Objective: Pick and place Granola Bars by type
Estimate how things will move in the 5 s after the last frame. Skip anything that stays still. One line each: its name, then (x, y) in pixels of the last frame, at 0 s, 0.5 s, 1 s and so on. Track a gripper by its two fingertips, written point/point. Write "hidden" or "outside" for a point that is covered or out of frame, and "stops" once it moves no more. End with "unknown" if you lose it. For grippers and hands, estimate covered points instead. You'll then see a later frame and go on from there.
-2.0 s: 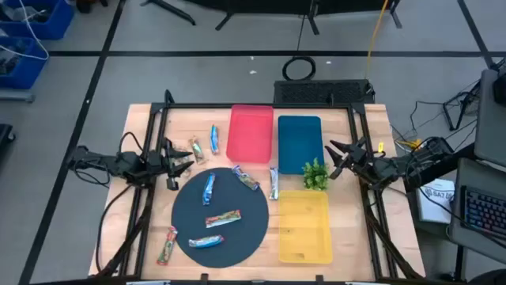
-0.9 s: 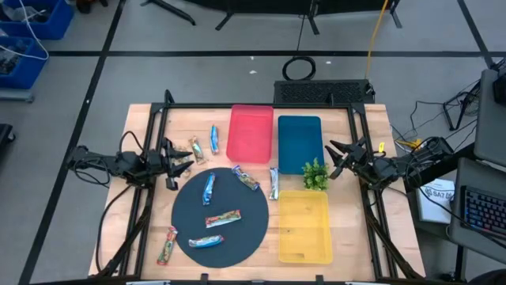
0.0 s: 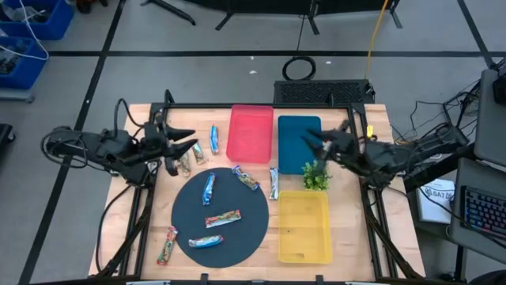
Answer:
silver-blue granola bar: (274, 183) (274, 183) (274, 183) (274, 183) (274, 183) (274, 183) (274, 183) (274, 183) (274, 183) (274, 180) (276, 169)
robot's left gripper: (199, 131)/(201, 140) (210, 134)/(212, 143) (212, 142)/(213, 151) (213, 150)/(213, 159) (212, 157)/(209, 168) (209, 153)/(207, 162) (209, 156)/(206, 165) (207, 164)/(202, 174) stops
robot's right gripper: (299, 136)/(303, 131) (270, 131)/(277, 128) (270, 117)/(278, 114) (267, 139)/(274, 136) (260, 171)/(263, 163) (279, 151)/(283, 148) (273, 163)/(278, 162) (266, 174)/(277, 173) (272, 178)/(281, 177) (274, 182)/(282, 182) (270, 180)/(271, 180)

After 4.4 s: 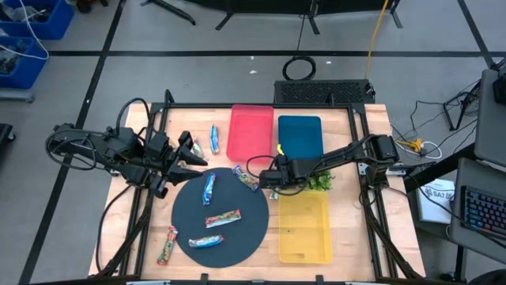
silver-blue granola bar: (274, 183) (276, 172) (278, 160) (283, 154) (292, 154) (300, 154) stops
bright blue granola bar: (209, 188) (209, 188) (209, 188) (209, 188) (209, 188) (209, 188) (209, 188) (209, 188) (210, 188) (214, 186) (219, 179)
robot's left gripper: (207, 164)/(202, 174) (207, 164)/(202, 174) (206, 164)/(201, 174) (207, 164)/(202, 173) (208, 158)/(205, 168) (215, 165)/(213, 174) (191, 166)/(194, 168) (189, 187)/(195, 190) (197, 192)/(208, 195) (204, 195)/(211, 197) (217, 188)/(218, 188)
robot's right gripper: (274, 182)/(283, 182) (270, 182)/(272, 182) (265, 173)/(266, 173) (296, 142)/(297, 142) (302, 146)/(303, 146) (299, 154)/(304, 151) (281, 137)/(290, 130) (271, 142)/(278, 134) (270, 151)/(276, 141) (277, 148)/(283, 137) (274, 144)/(280, 134)

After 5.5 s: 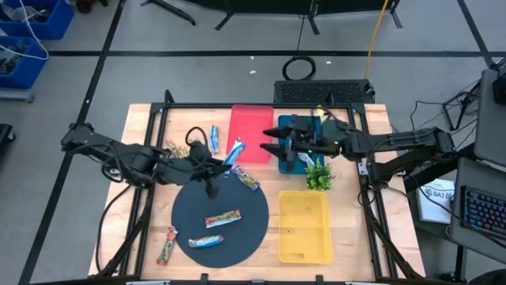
bright blue granola bar: (233, 156) (246, 150) (251, 142) (256, 144) (270, 140) (290, 129) (299, 132) stops
robot's left gripper: (231, 163)/(232, 164) (244, 159)/(245, 160) (251, 150)/(252, 151) (258, 154)/(259, 156) (255, 148)/(258, 156) (237, 131)/(242, 145) (231, 142)/(234, 158) (221, 150)/(225, 165) (228, 160)/(225, 177) (242, 172)/(234, 185) (249, 173)/(242, 185)
robot's right gripper: (261, 145)/(263, 133) (257, 148)/(260, 135) (257, 150)/(259, 138) (257, 148)/(259, 138) (260, 133)/(260, 133) (289, 122)/(289, 122) (299, 124)/(299, 123) (303, 125)/(308, 122) (285, 132)/(290, 126) (290, 153)/(291, 144) (289, 162)/(290, 153)

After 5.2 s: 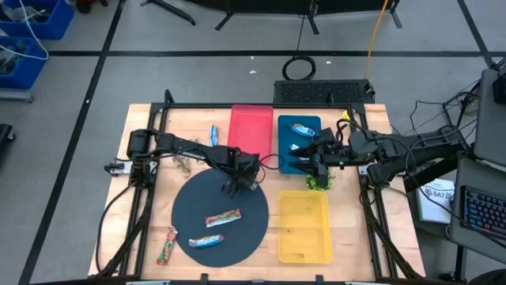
blue and tan granola bar: (246, 178) (247, 158) (249, 135) (258, 138) (271, 136) (288, 129) (298, 135) (300, 142) stops
robot's left gripper: (244, 176)/(240, 184) (244, 162)/(243, 163) (251, 139)/(251, 139) (261, 146)/(261, 146) (265, 141)/(265, 145) (246, 137)/(248, 147) (226, 142)/(229, 151) (205, 148)/(209, 156) (170, 139)/(179, 140) (168, 158)/(176, 156) (183, 157)/(190, 154)
robot's right gripper: (288, 162)/(289, 153) (289, 154)/(290, 146) (269, 143)/(274, 130) (260, 142)/(264, 130) (266, 132)/(266, 131) (288, 118)/(289, 118) (291, 126)/(292, 125) (296, 131)/(301, 126) (292, 122)/(298, 114) (290, 134)/(293, 123) (291, 136)/(294, 125)

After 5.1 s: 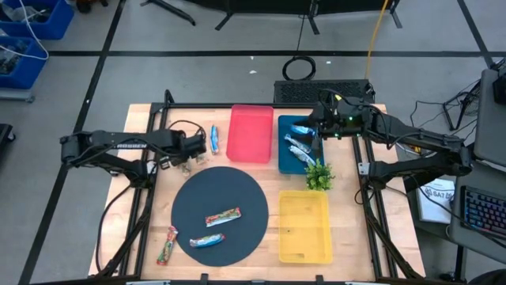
gold granola bar: (174, 153) (176, 154) (177, 156) (183, 155) (202, 147) (222, 138) (241, 132) (258, 138) (264, 145) (277, 155) (302, 187)
robot's left gripper: (182, 159)/(190, 156) (171, 157)/(178, 153) (167, 157)/(174, 153) (168, 162)/(176, 159) (174, 160)/(175, 160) (192, 139)/(193, 139) (240, 143)/(241, 144) (251, 144)/(251, 145) (259, 154)/(259, 154) (262, 157)/(264, 161) (246, 132)/(251, 144)
robot's right gripper: (291, 135)/(293, 124) (292, 139)/(293, 128) (296, 140)/(297, 128) (302, 139)/(303, 127) (302, 138)/(303, 126) (302, 135)/(304, 124) (289, 135)/(289, 125) (268, 140)/(268, 130) (263, 141)/(263, 134) (270, 141)/(269, 139) (298, 187)/(298, 186)

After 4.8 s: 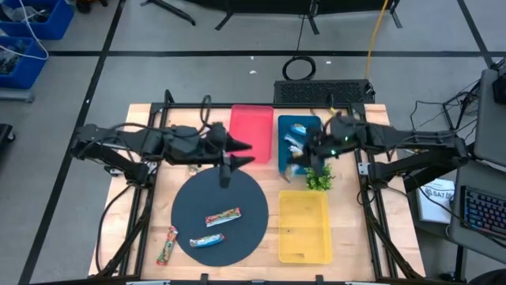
gold granola bar: (291, 169) (311, 203) (313, 207) (310, 199) hidden hidden (306, 248) stops
gold granola bar: (191, 161) (191, 161) (191, 161) (191, 161) (191, 161) (191, 161) (191, 161) (191, 161) (191, 161) (191, 161) (215, 156)
robot's left gripper: (252, 146)/(254, 157) (237, 131)/(244, 141) (222, 128)/(231, 137) (222, 127)/(231, 136) (222, 123)/(230, 132) (220, 123)/(229, 132) (176, 134)/(189, 135) (177, 159)/(188, 156) (182, 166)/(192, 162) (185, 168)/(193, 165) (209, 163)/(209, 163)
robot's right gripper: (287, 162)/(287, 161) (304, 201)/(305, 200) (309, 214)/(309, 213) (306, 209)/(306, 208) (303, 229)/(303, 228) (306, 240)/(306, 235) (289, 228)/(289, 222) (292, 201)/(291, 194) (295, 206)/(293, 199) (293, 202)/(292, 195) (287, 187)/(286, 181)

